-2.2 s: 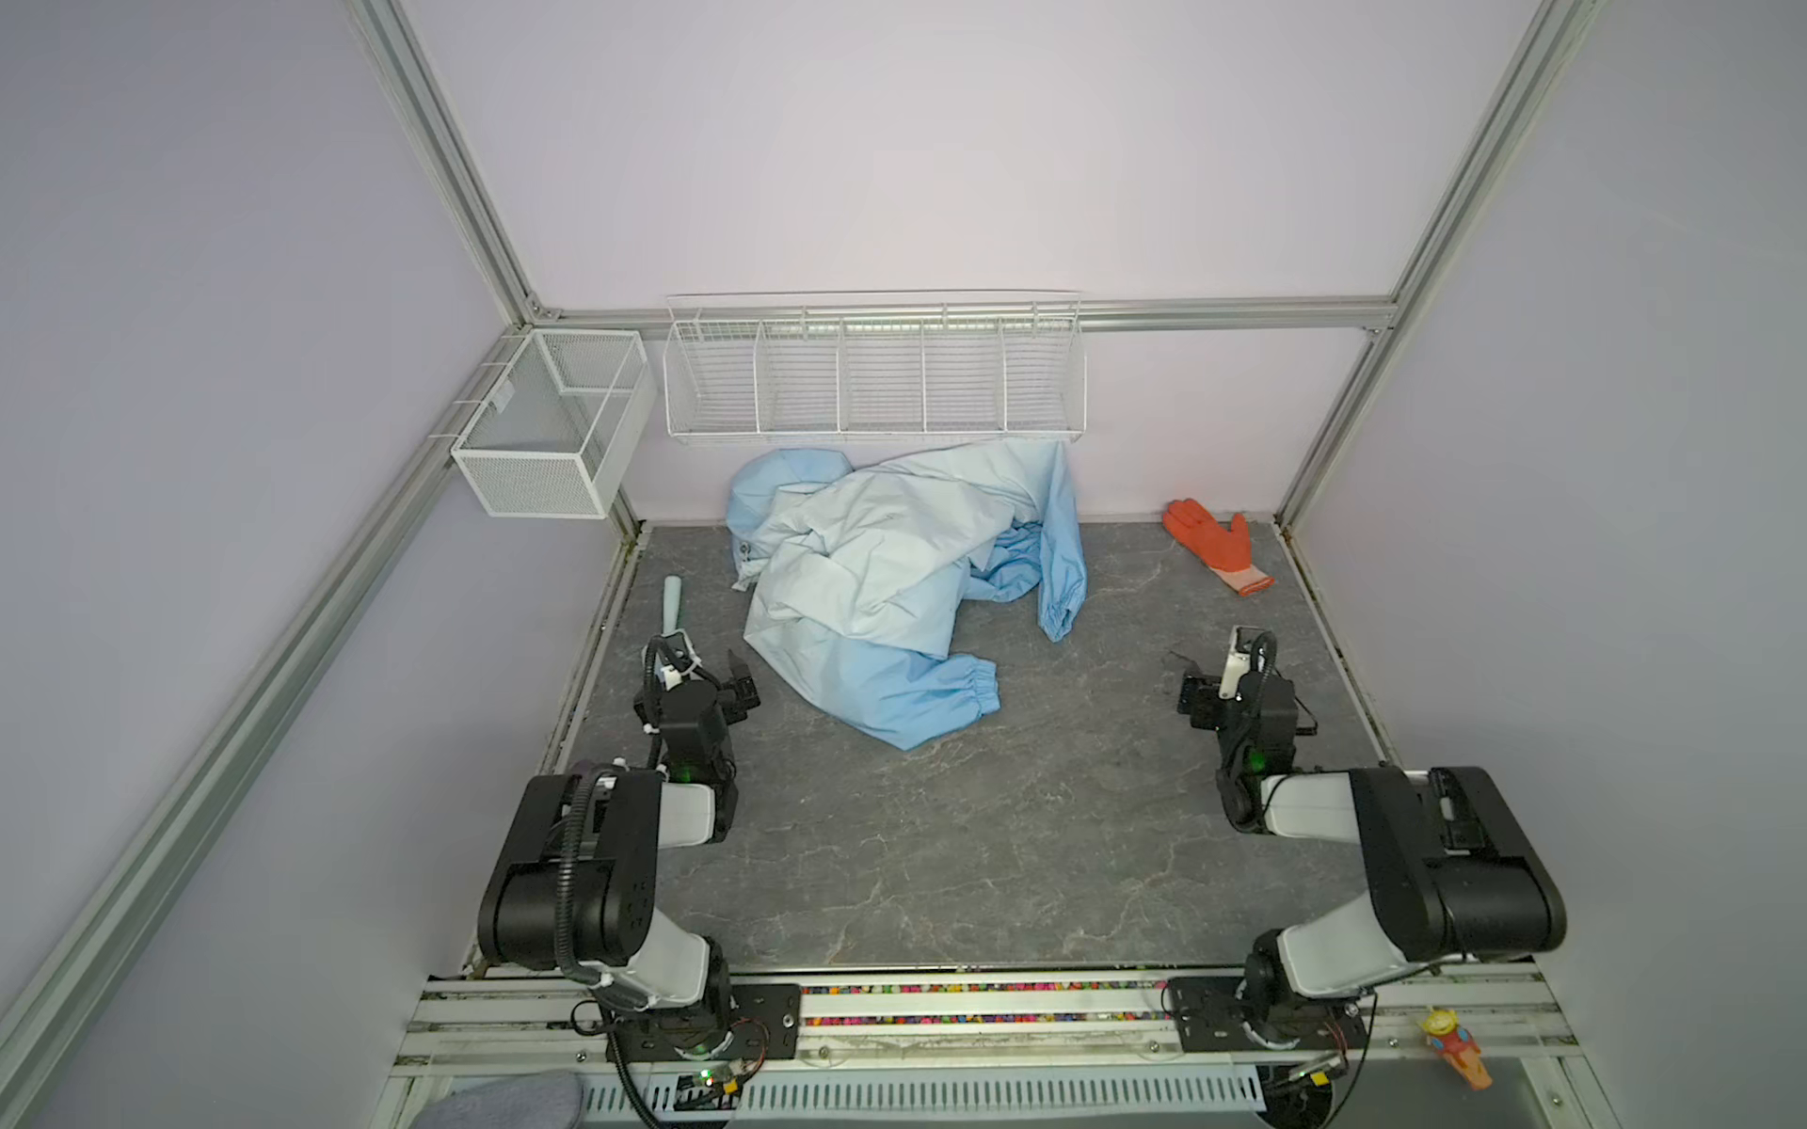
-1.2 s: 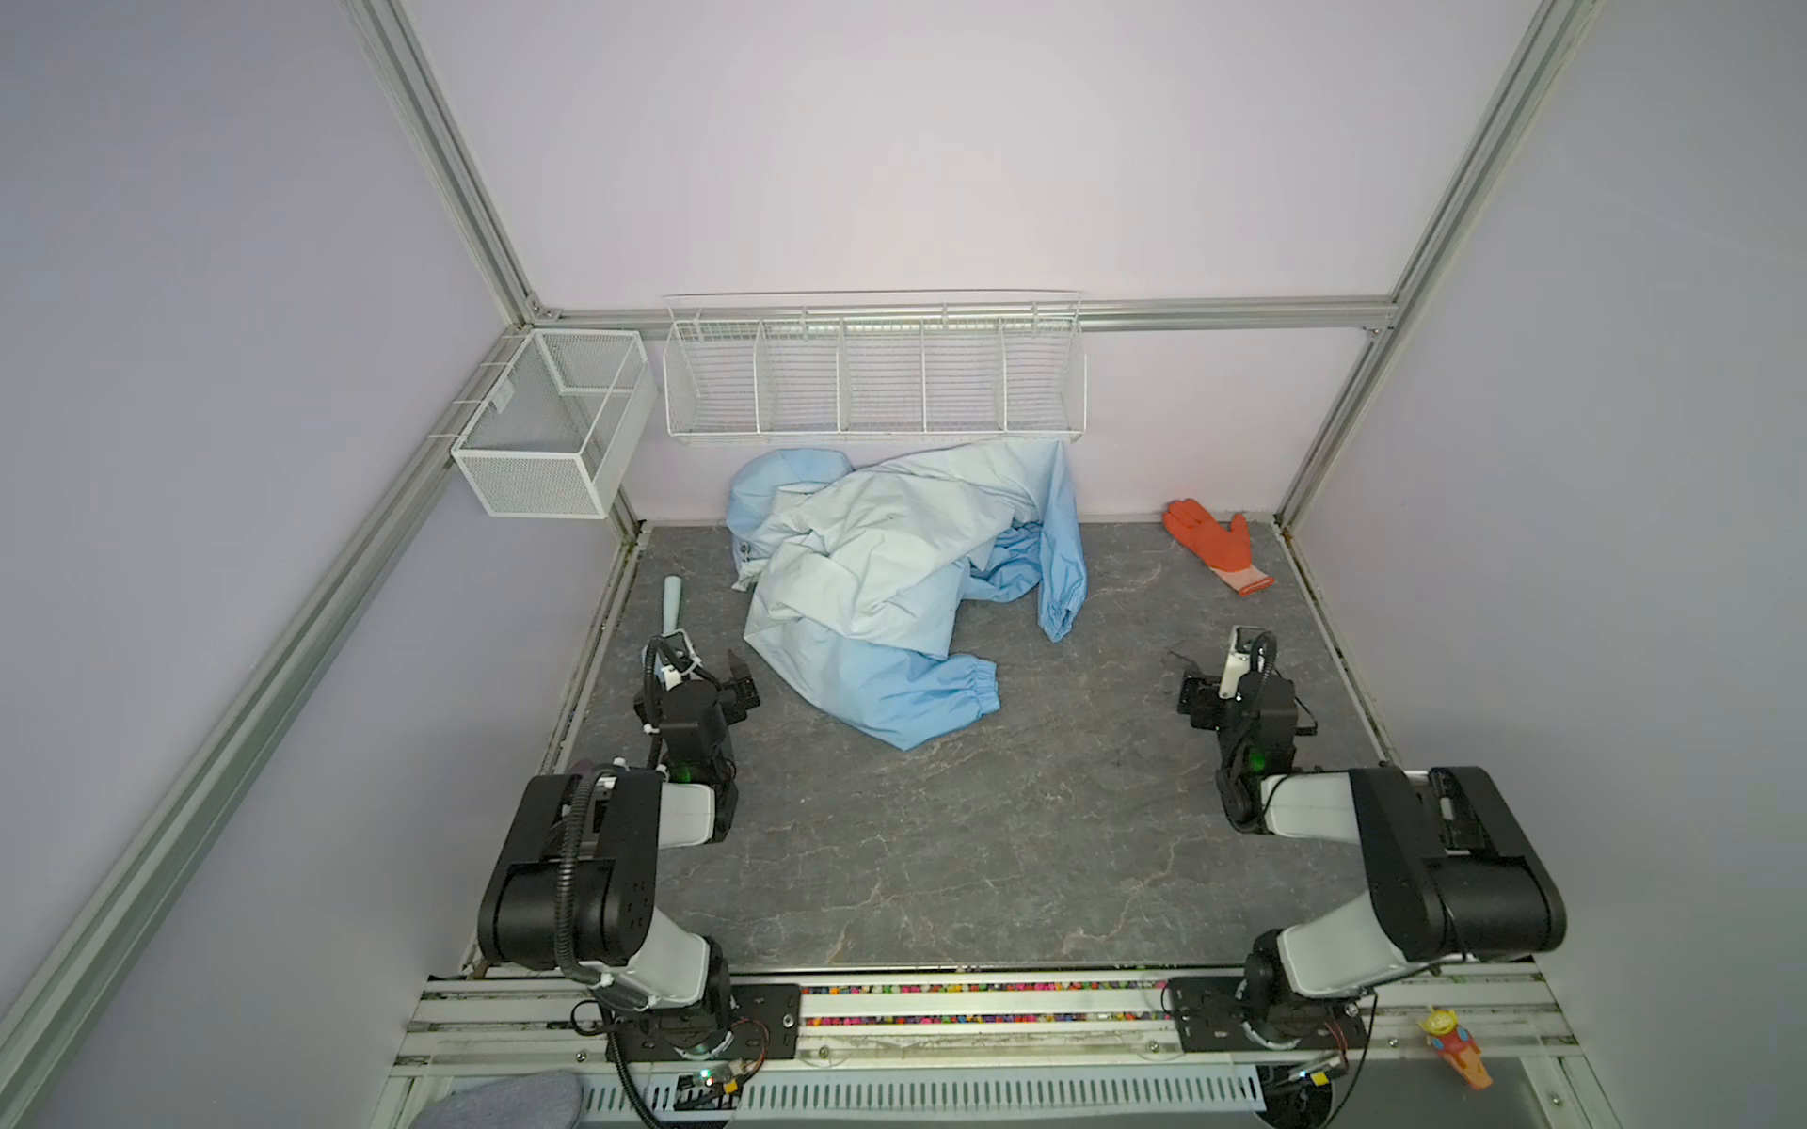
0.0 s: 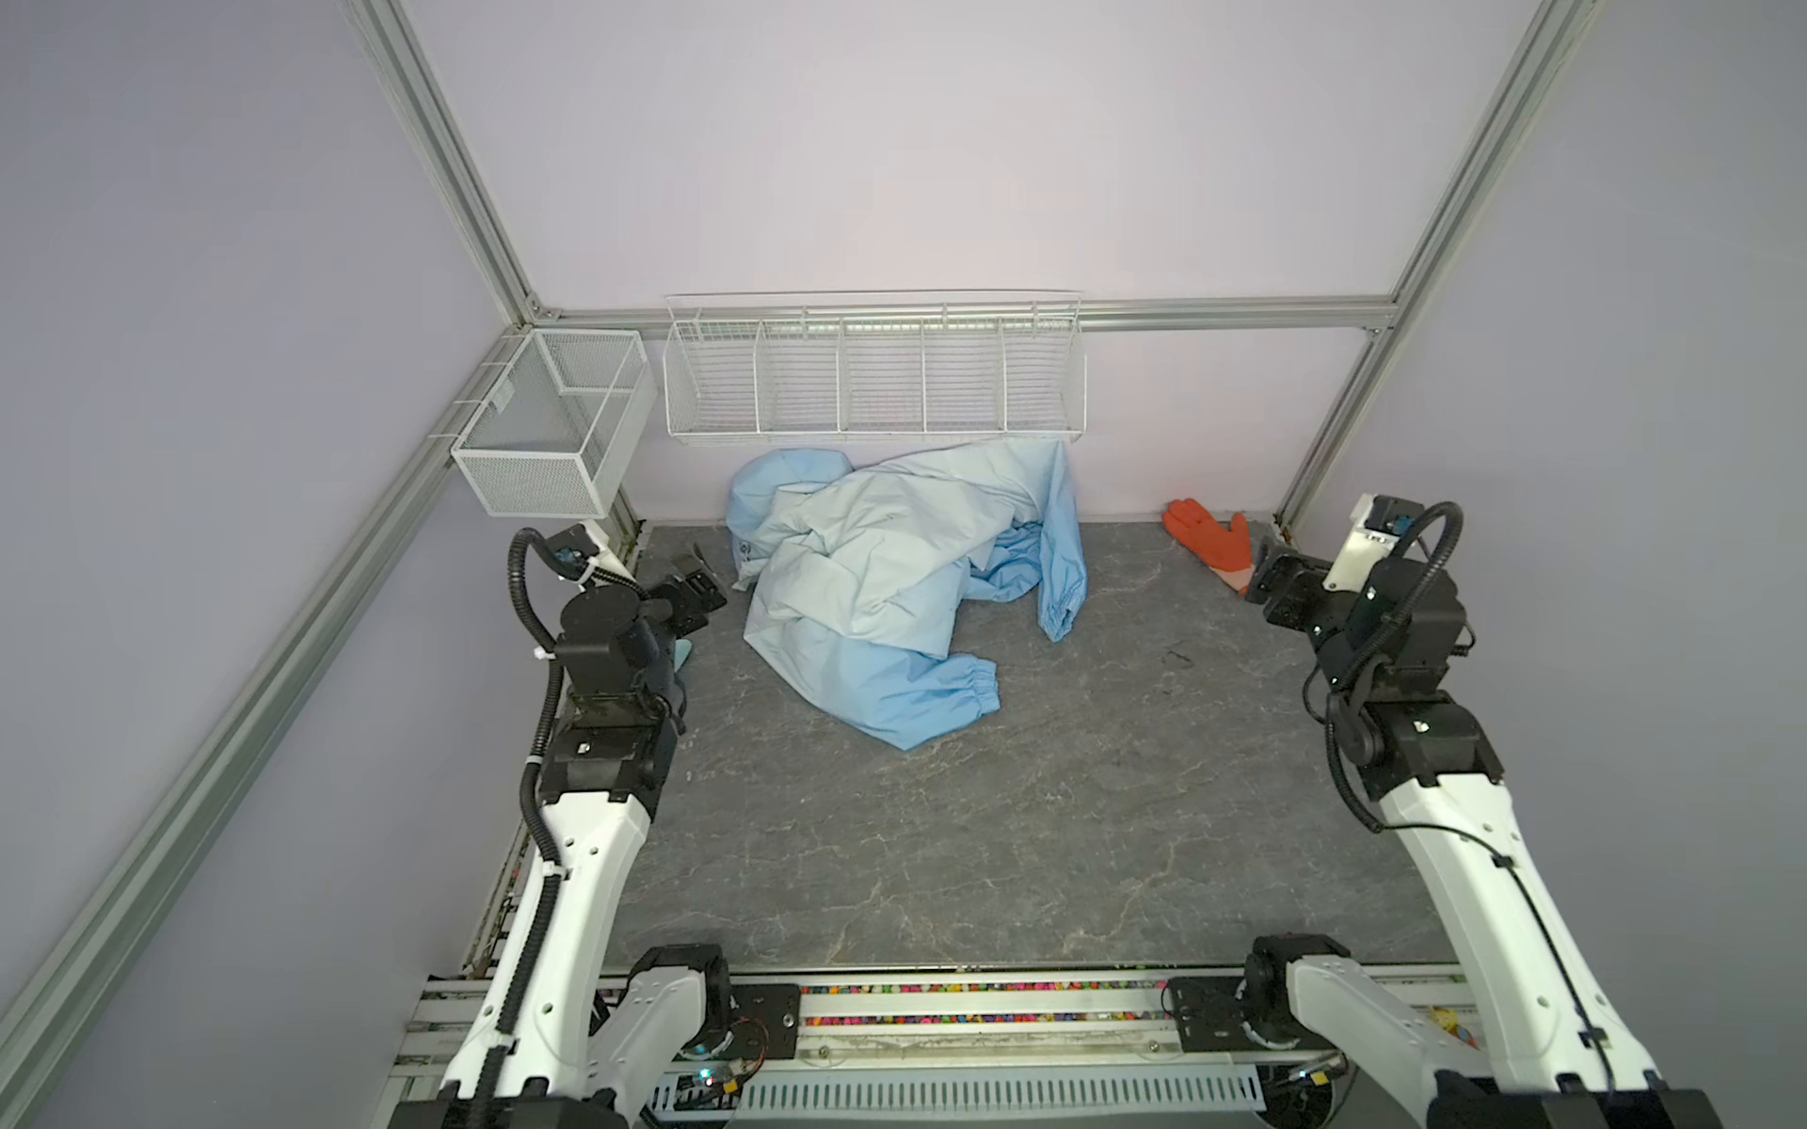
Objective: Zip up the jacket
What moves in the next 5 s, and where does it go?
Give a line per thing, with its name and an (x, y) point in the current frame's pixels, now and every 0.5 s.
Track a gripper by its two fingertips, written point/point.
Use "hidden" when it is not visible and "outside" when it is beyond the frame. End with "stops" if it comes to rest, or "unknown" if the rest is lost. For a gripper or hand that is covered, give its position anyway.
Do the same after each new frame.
blue and white jacket: (898, 576) (898, 576) (898, 576) (899, 576) (900, 576) (902, 575) (905, 573) (936, 585) (984, 611) stops
robot's left gripper: (615, 579)/(692, 542) (738, 681)/(779, 647) (791, 720)/(824, 687) (866, 684)/(868, 682) (832, 663)/(862, 652) (744, 751)/(791, 723) (734, 772)/(782, 737) (745, 747)/(791, 712) (762, 725)/(803, 690) (802, 716)/(836, 686) (824, 683)/(845, 662)
robot's right gripper: (1264, 541)/(1338, 561) (1093, 655)/(1153, 665) (976, 711)/(1040, 699) (993, 703)/(1061, 690) (954, 673)/(1020, 658) (862, 693)/(920, 667) (932, 700)/(935, 699) (1116, 697)/(1119, 697) (1209, 693)/(1243, 700) (1084, 710)/(1153, 704) (1002, 700)/(1060, 690)

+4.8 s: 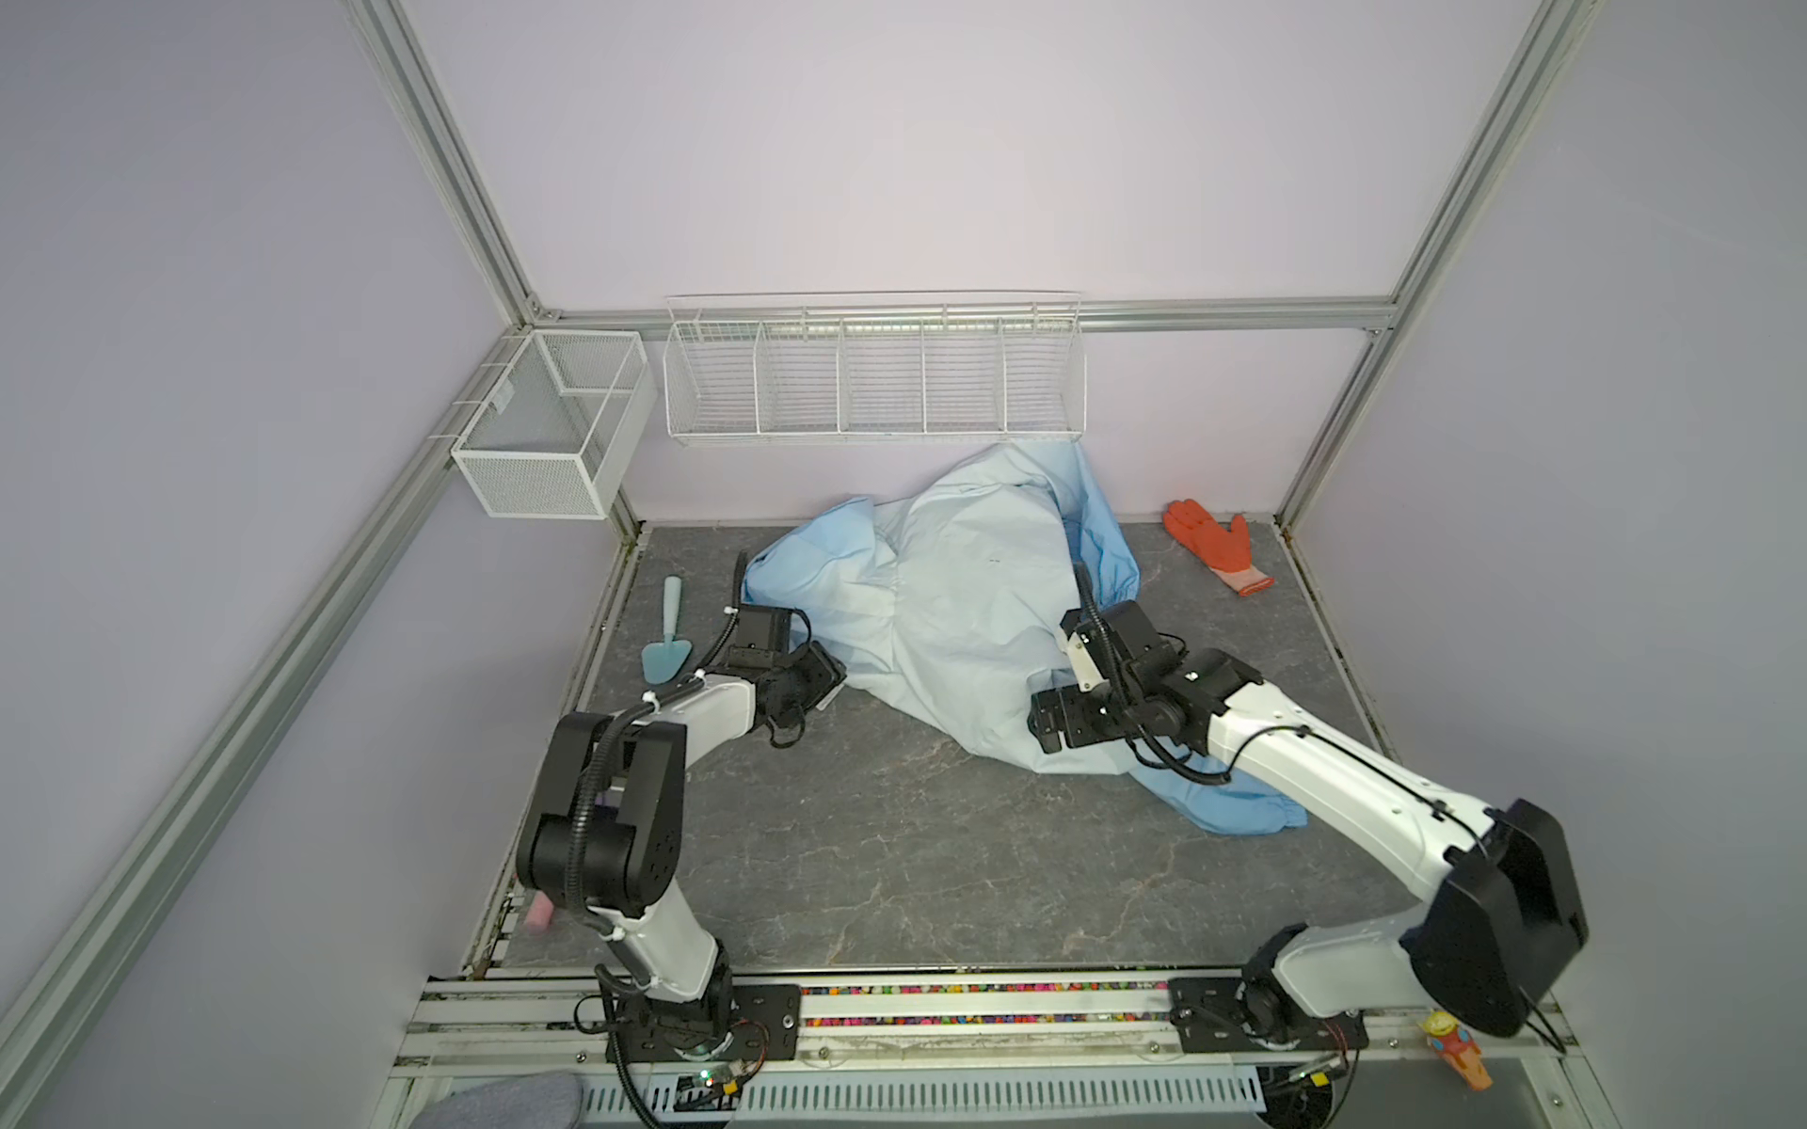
blue and white jacket: (991, 621) (994, 621) (999, 613) (981, 634) (1006, 671) (1050, 726) (1067, 748) (1067, 748) (1065, 739) (1107, 680) (1115, 686)
robot's left gripper: (813, 698)/(844, 668) (827, 665)/(829, 663) (787, 530)/(790, 528) (780, 436)/(783, 435) (825, 486)/(828, 485) (943, 554)/(947, 554) (890, 543)/(933, 535) (914, 625)/(958, 615) (971, 584)/(973, 583) (967, 450)/(970, 449) (891, 610)/(927, 597)
robot's right gripper: (1031, 723)/(1096, 710) (1010, 669)/(1021, 668) (1065, 590)/(1068, 589) (1127, 546)/(1130, 545) (1135, 550)/(1138, 549) (1186, 595)/(1227, 610) (1176, 625)/(1237, 645) (1137, 777)/(1196, 789) (1148, 755)/(1152, 755) (1246, 620)/(1250, 621) (1207, 617)/(1261, 637)

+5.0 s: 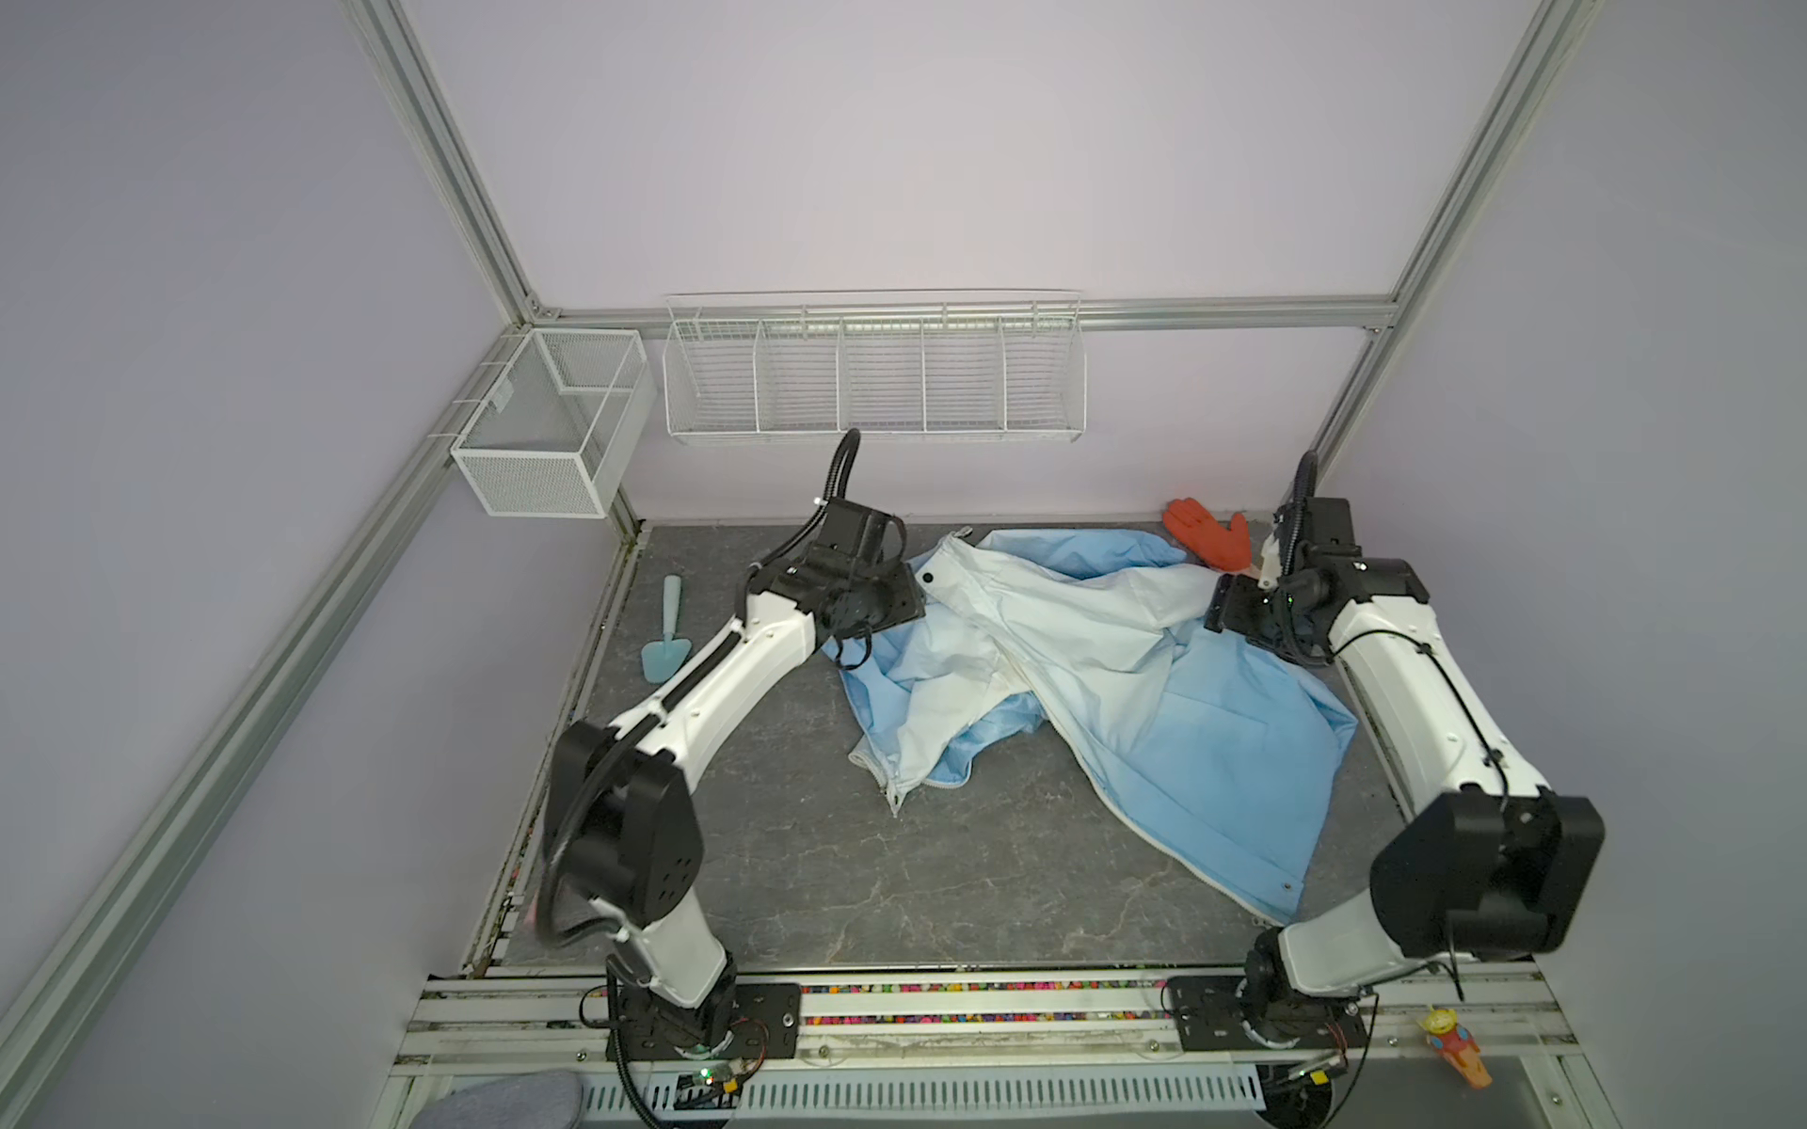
blue and white jacket: (1115, 686) (1110, 686) (1110, 684) (1091, 671) (1061, 650) (1031, 629) (1031, 629) (1031, 629) (1028, 654) stops
robot's left gripper: (891, 610)/(927, 598) (845, 784)/(888, 771) (891, 791)/(905, 787) (894, 610)/(898, 609) (870, 497)/(874, 496) (908, 448)/(912, 448) (913, 443)/(917, 442) (883, 436)/(888, 435) (840, 470)/(844, 469) (836, 464)/(839, 463) (829, 458)/(833, 457)
robot's right gripper: (1207, 617)/(1261, 637) (1073, 735)/(1131, 733) (1012, 776)/(1068, 768) (1025, 740)/(1082, 736) (1041, 719)/(1095, 714) (993, 772)/(1040, 738) (927, 777)/(984, 737) (928, 713)/(940, 705) (973, 727)/(989, 715) (912, 806)/(960, 760) (915, 747)/(938, 733)

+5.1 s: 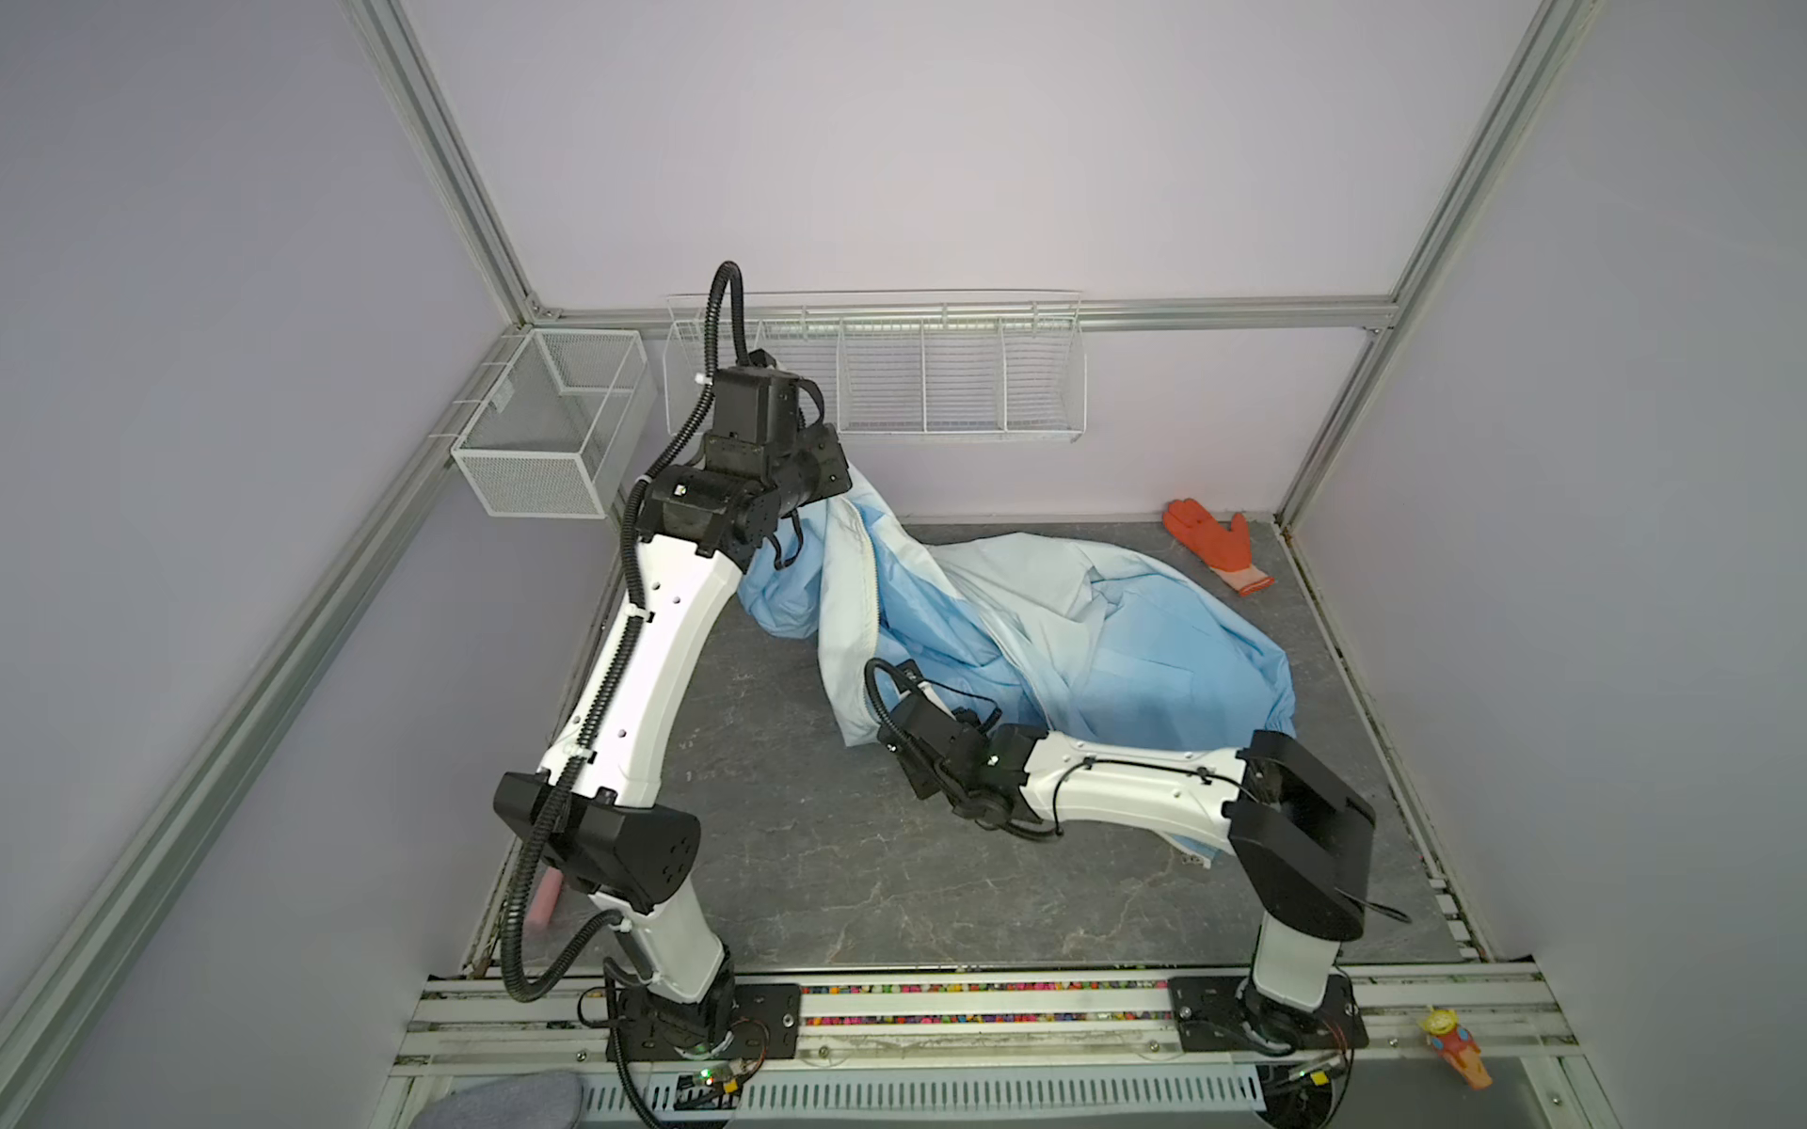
blue and white jacket: (1031, 644) (994, 672) (1002, 701) (1005, 705) (1005, 703) (1008, 690) (1010, 684) (1021, 680) (1005, 674) (987, 682) (975, 693)
robot's left gripper: (825, 457)/(829, 456) (796, 470)/(799, 468) (807, 551)/(810, 550) (815, 547)/(818, 545) (798, 561)/(833, 541) (818, 702)/(856, 675) (886, 760)/(917, 733) (867, 665)/(869, 664) (822, 587)/(825, 585) (825, 570)/(827, 569) (781, 625)/(816, 604)
robot's right gripper: (924, 735)/(929, 732) (952, 748)/(954, 745) (1009, 775)/(1013, 775) (1041, 775)/(1048, 775) (1029, 789)/(1077, 782) (958, 895)/(1012, 880) (934, 891)/(977, 881) (961, 868)/(965, 867) (1017, 805)/(1020, 804) (1003, 813)/(1005, 813) (1004, 827)/(1054, 817)

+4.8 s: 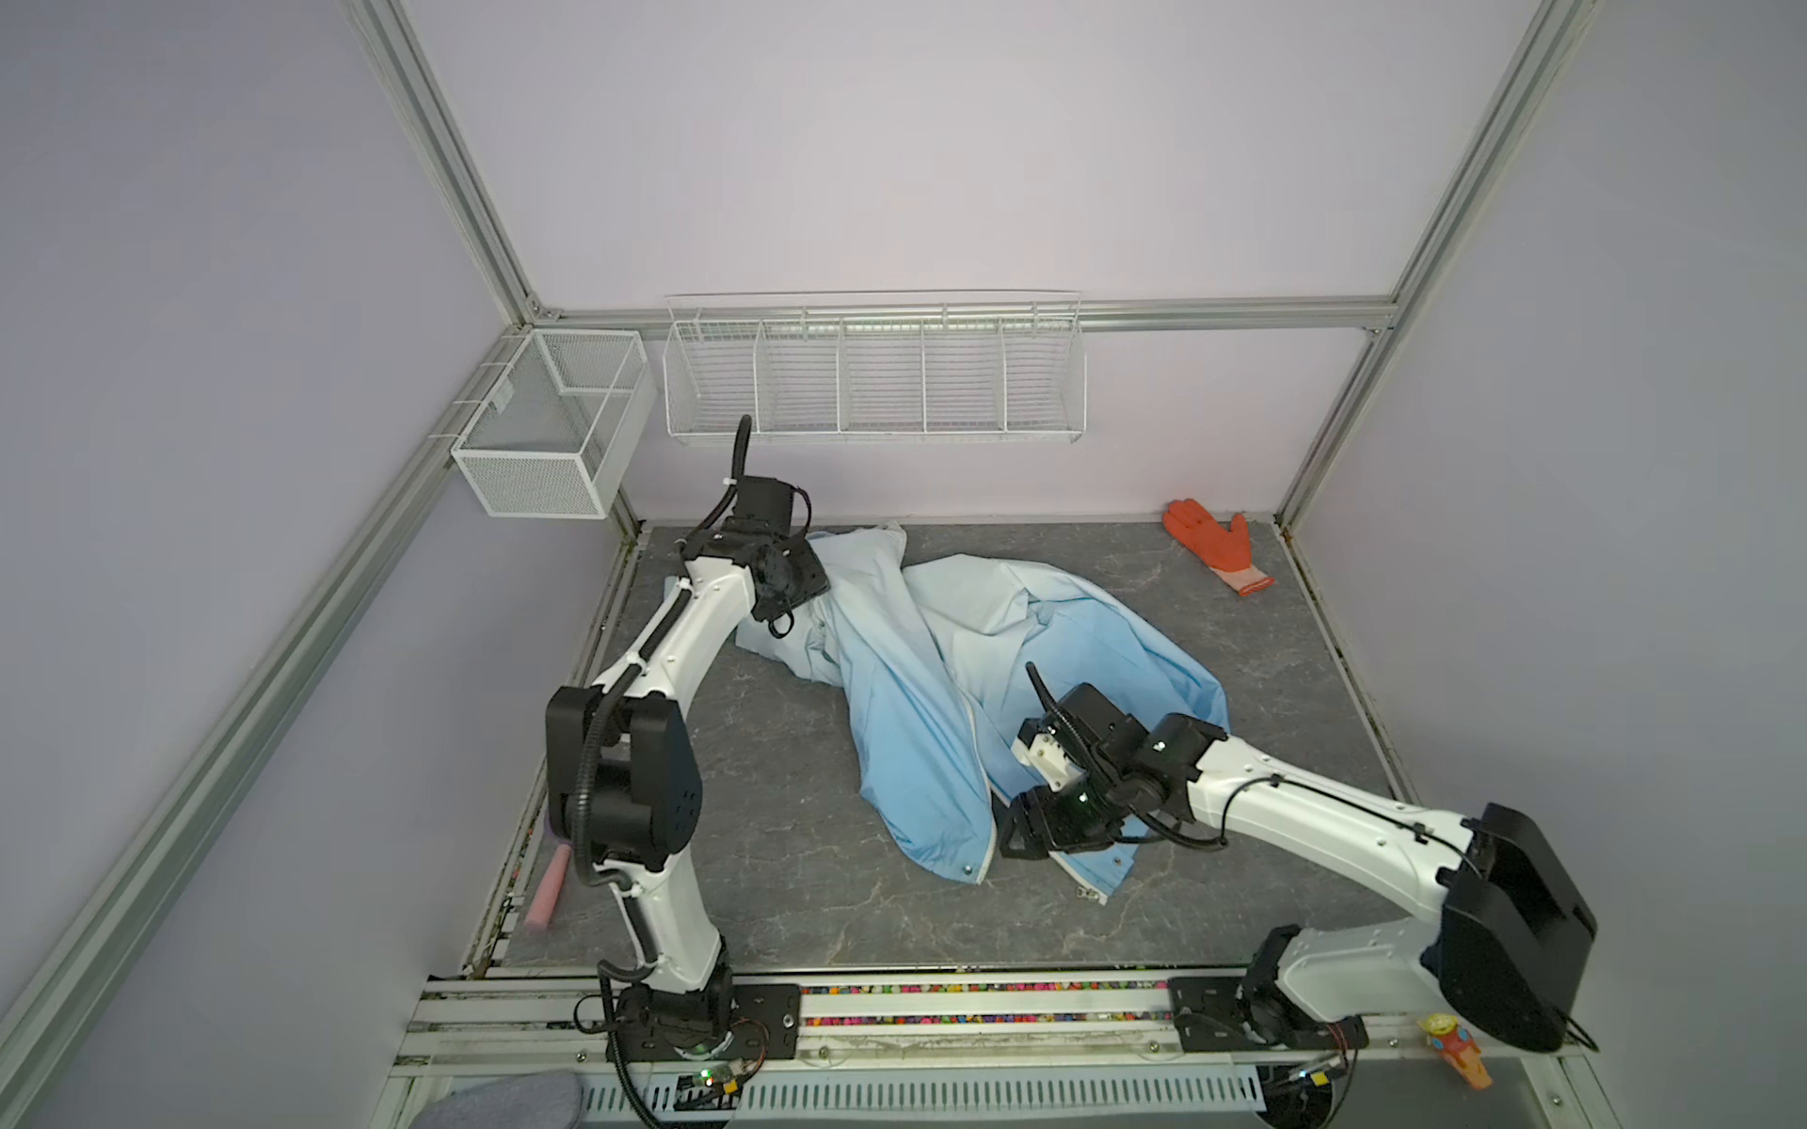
blue and white jacket: (977, 694) (971, 692) (971, 694) (954, 686) stops
robot's left gripper: (793, 597)/(823, 580) (800, 696)/(840, 673) (849, 770)/(869, 756) (809, 722)/(812, 719) (757, 707)/(761, 703) (782, 769)/(813, 744) (826, 870)/(855, 839) (846, 839)/(872, 811) (868, 832)/(894, 813) (908, 820)/(910, 819) (891, 800)/(892, 799)
robot's right gripper: (1003, 852)/(1045, 845) (978, 764)/(1027, 759) (942, 746)/(968, 745) (926, 707)/(933, 708) (922, 678)/(960, 688) (997, 654)/(1036, 664) (1046, 669)/(1081, 689) (1041, 669)/(1078, 687) (1051, 796)/(1095, 807) (1055, 876)/(1106, 889) (999, 866)/(1039, 877)

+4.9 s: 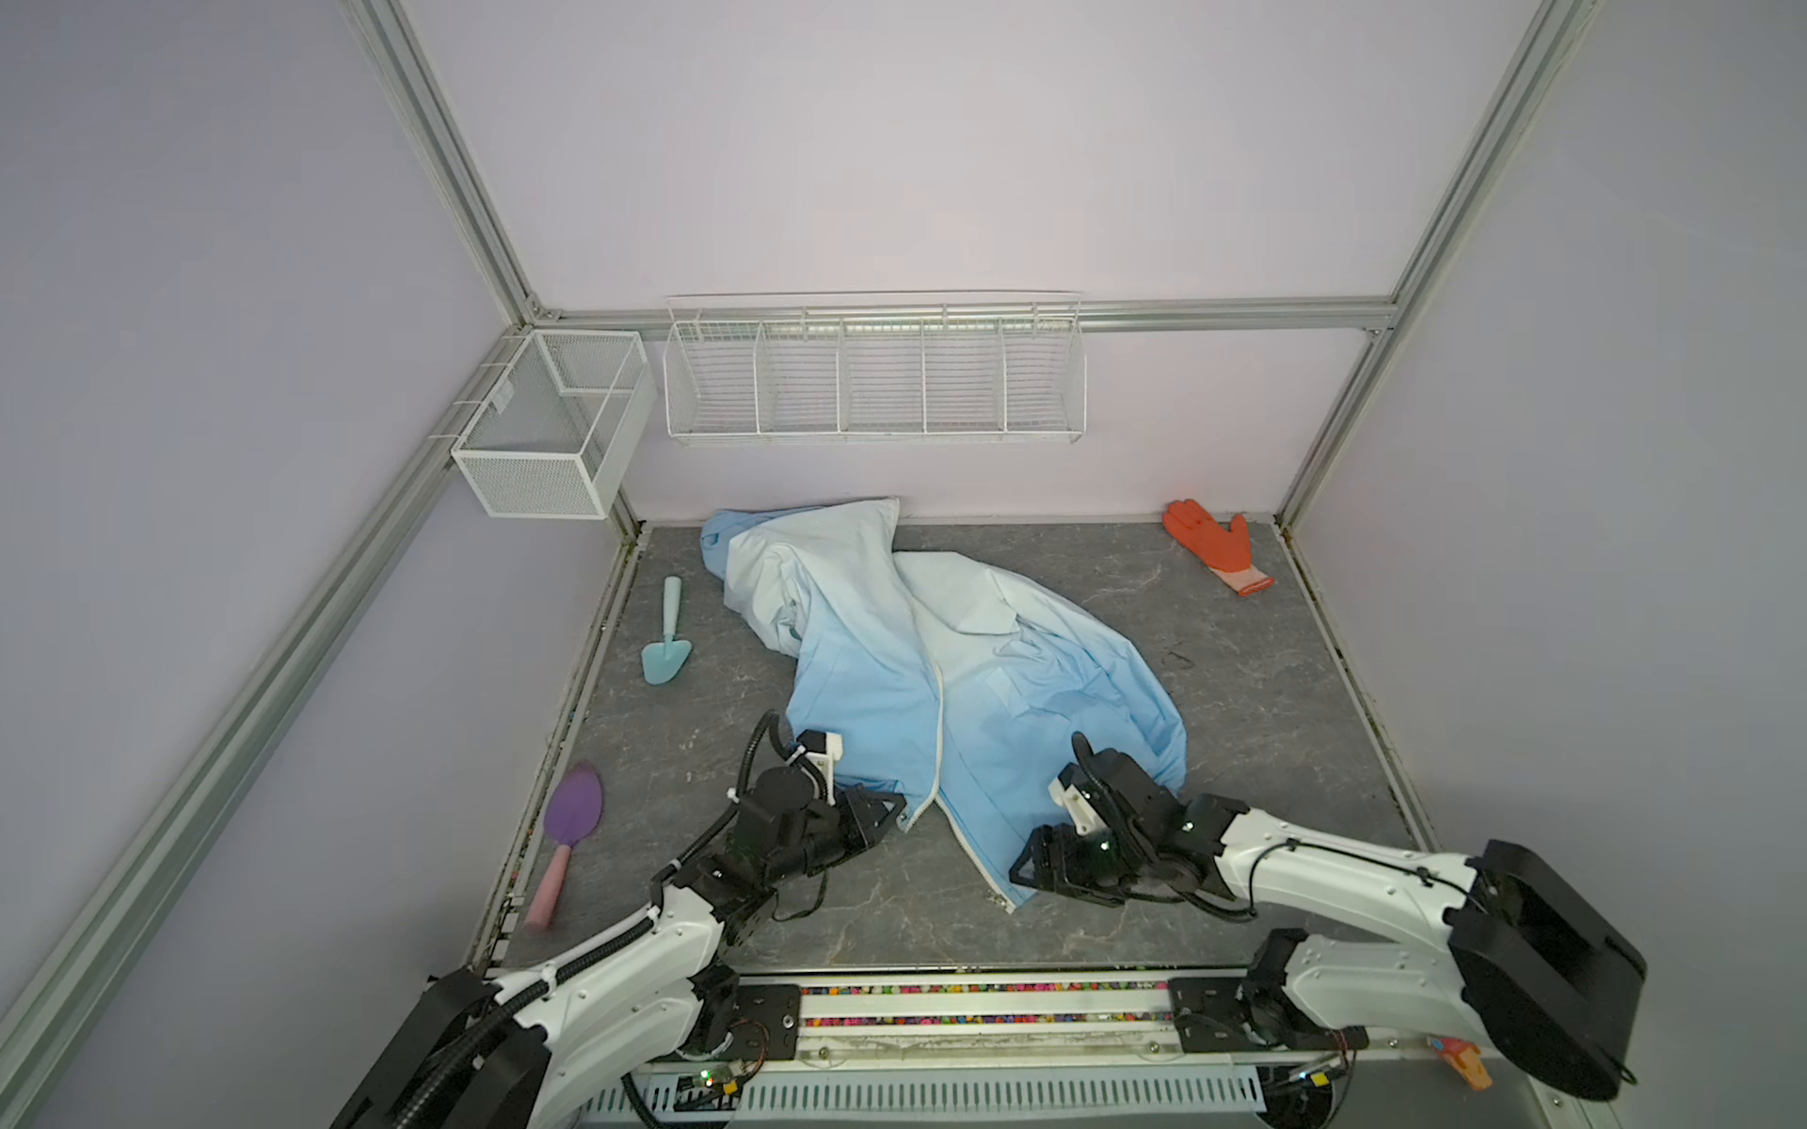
blue and white jacket: (943, 689) (932, 672) (918, 649) (914, 635) (915, 636) (921, 647) (929, 660) stops
robot's left gripper: (900, 803)/(901, 802) (863, 789)/(865, 787) (832, 786)/(834, 785) (828, 763)/(830, 761) (840, 765)/(841, 763) (825, 799)/(848, 775) (879, 816)/(903, 793) (843, 840)/(876, 817) (850, 836)/(882, 820) (838, 840)/(868, 821) (851, 830)/(873, 816)
robot's right gripper: (1012, 877)/(1057, 889) (977, 846)/(990, 850) (968, 806)/(971, 807) (1015, 731)/(1017, 733) (1010, 741)/(1012, 743) (981, 763)/(983, 764) (984, 829)/(1011, 839) (986, 815)/(1033, 816) (893, 793)/(933, 796) (861, 793)/(898, 799) (861, 797)/(879, 802)

